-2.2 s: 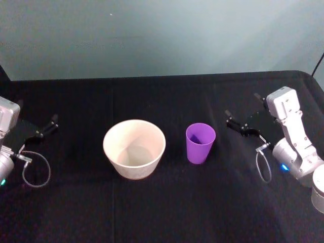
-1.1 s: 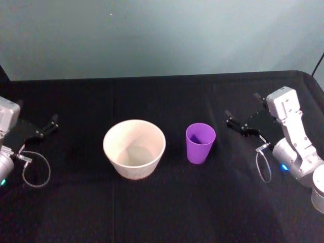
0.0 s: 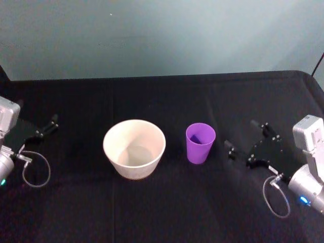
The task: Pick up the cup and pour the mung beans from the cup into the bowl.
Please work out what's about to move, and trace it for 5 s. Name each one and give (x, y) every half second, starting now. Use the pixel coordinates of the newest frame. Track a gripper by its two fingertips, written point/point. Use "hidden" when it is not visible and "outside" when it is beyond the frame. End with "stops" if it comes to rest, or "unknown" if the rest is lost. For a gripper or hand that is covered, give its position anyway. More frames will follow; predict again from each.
purple cup: (200, 143) (200, 143) (200, 143) (200, 143) (199, 142) (199, 142) (198, 142) (198, 142) (197, 143) (197, 142) (203, 120)
robot's right gripper: (227, 146)/(251, 126) (213, 158)/(234, 135) (201, 157)/(220, 134) (195, 152)/(213, 130) (190, 148)/(208, 127) (187, 150)/(205, 128) (185, 151)/(202, 129) (184, 151)/(202, 129) (186, 149)/(200, 131) (186, 147)/(199, 132) (193, 130)/(207, 115)

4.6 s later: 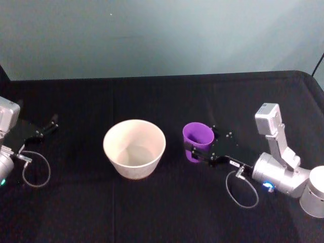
purple cup: (197, 142) (205, 115) (208, 91) (208, 86) stops
robot's right gripper: (187, 146)/(200, 131) (194, 122)/(209, 107) (195, 94)/(211, 78) (194, 90)/(210, 73) stops

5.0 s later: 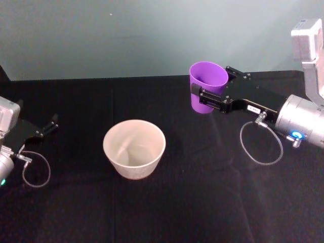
purple cup: (208, 87) (208, 87) (208, 87) (208, 87) (208, 87) (208, 87) (208, 87) (208, 87) (208, 89) (192, 84) (181, 85)
robot's right gripper: (194, 90)/(210, 74) (194, 90)/(210, 74) (194, 90)/(210, 74) (194, 90)/(210, 74) (194, 90)/(210, 74) (194, 90)/(210, 74) (194, 90)/(210, 74) (194, 90)/(210, 74) (195, 92)/(211, 76) (179, 86)/(195, 72) (169, 89)/(186, 74)

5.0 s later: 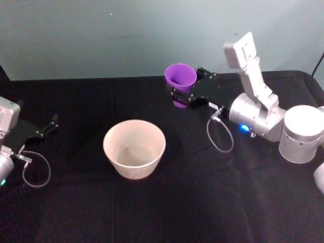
purple cup: (181, 85) (177, 92) (174, 97) (171, 103) (168, 108) stops
green mung beans: hidden (183, 96) (179, 101) (175, 106) (171, 111) (165, 114) (163, 116) (160, 119) (155, 126) (151, 132) (149, 134)
robot's right gripper: (169, 89)/(186, 74) (169, 103)/(181, 81) (168, 114)/(174, 91) (165, 119)/(168, 96) (163, 120)/(163, 97) (160, 120)/(158, 99) (161, 118)/(158, 99) (160, 119)/(156, 101) stops

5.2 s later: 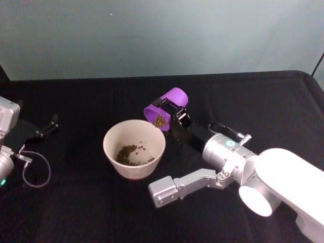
purple cup: (166, 109) (164, 108) (161, 107) (160, 105) (165, 96) (192, 84) (200, 106) (200, 123) (198, 132) (200, 132) (196, 136)
green mung beans: (148, 135) (143, 141) (138, 151) (135, 154) stops
robot's right gripper: (162, 120)/(157, 102) (160, 120)/(153, 103) (158, 119)/(150, 104) (158, 115)/(148, 104) (160, 107)/(154, 92) (183, 91)/(194, 66) (195, 110)/(209, 92) (189, 136)/(201, 121) (188, 136)/(200, 121) (190, 137)/(202, 122) (186, 142)/(197, 125)

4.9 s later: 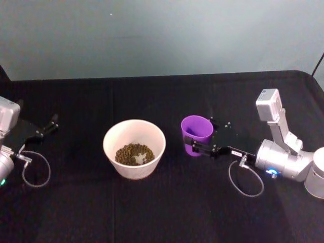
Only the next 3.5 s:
robot's right gripper: (187, 141)/(198, 124) (185, 143)/(197, 127) (185, 144)/(196, 128) (183, 148)/(199, 125) (187, 139)/(204, 116) (210, 107)/(235, 91) (237, 94)/(269, 86) (240, 93)/(271, 85)

